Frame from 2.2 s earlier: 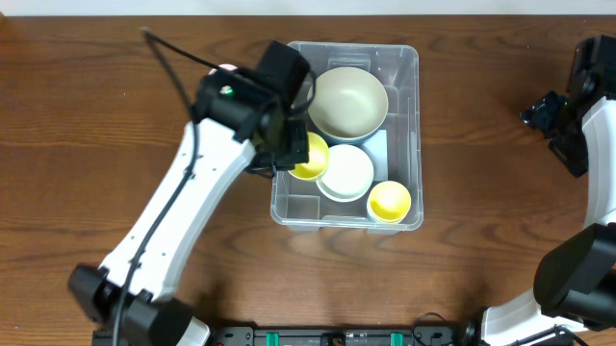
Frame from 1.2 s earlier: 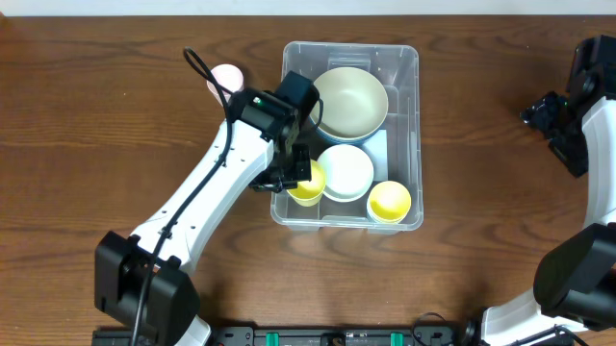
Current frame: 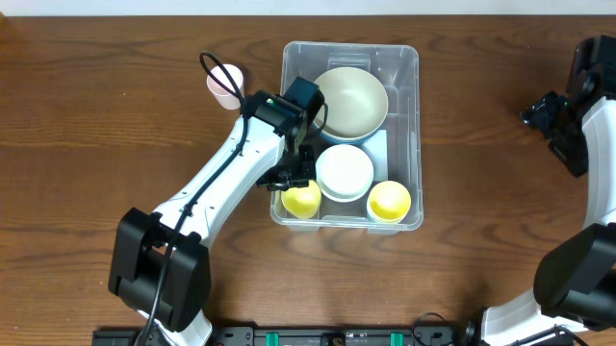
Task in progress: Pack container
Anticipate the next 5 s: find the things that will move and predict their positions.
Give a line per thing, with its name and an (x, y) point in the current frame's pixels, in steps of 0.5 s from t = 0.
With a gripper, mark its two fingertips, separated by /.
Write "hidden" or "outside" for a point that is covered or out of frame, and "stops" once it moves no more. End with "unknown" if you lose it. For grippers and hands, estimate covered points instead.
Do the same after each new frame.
pink cup: (226, 86) (226, 86) (226, 86) (227, 89) (229, 95) (238, 99) (277, 147) (299, 181) (299, 186) (299, 190) (299, 192)
robot's left gripper: (286, 186)/(297, 185) (271, 141)/(315, 135) (188, 89)/(229, 67) (195, 114)/(229, 94) (212, 105)/(213, 104) (202, 86)/(202, 85) (271, 157)/(272, 157) (278, 182)/(279, 182) (271, 181)/(291, 180) (238, 169)/(290, 162) (161, 219)/(222, 209)

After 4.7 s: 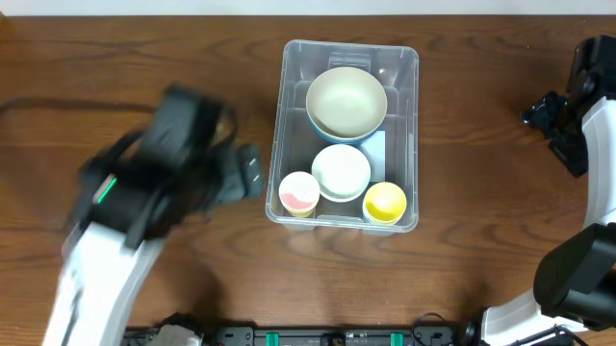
robot's left gripper: (204, 177)/(261, 167) (146, 239)/(207, 231) (141, 237)/(205, 241) (168, 196)/(228, 214) (172, 183)/(230, 199) (186, 188)/(237, 202) stops
robot's right gripper: (536, 126)/(571, 165) (536, 126)/(571, 165) (536, 126)/(571, 165) (536, 126)/(571, 165) (536, 126)/(571, 165) (536, 126)/(571, 165) (536, 126)/(571, 165) (536, 126)/(571, 165) (541, 124)/(576, 165) (528, 193)/(570, 238) (525, 155)/(582, 167)

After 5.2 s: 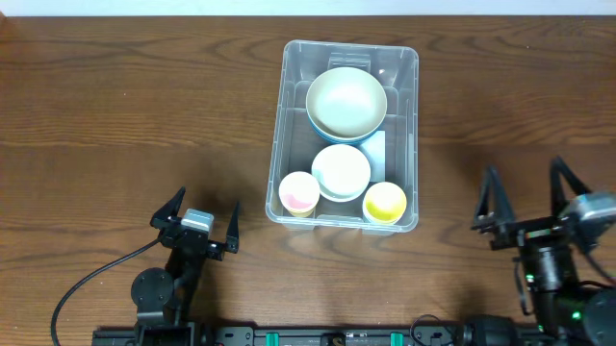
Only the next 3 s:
robot's right gripper: (486, 166)/(550, 156) (477, 171)/(536, 166) (473, 180)/(528, 177) (453, 187)/(508, 182) (445, 195)/(497, 190) stops

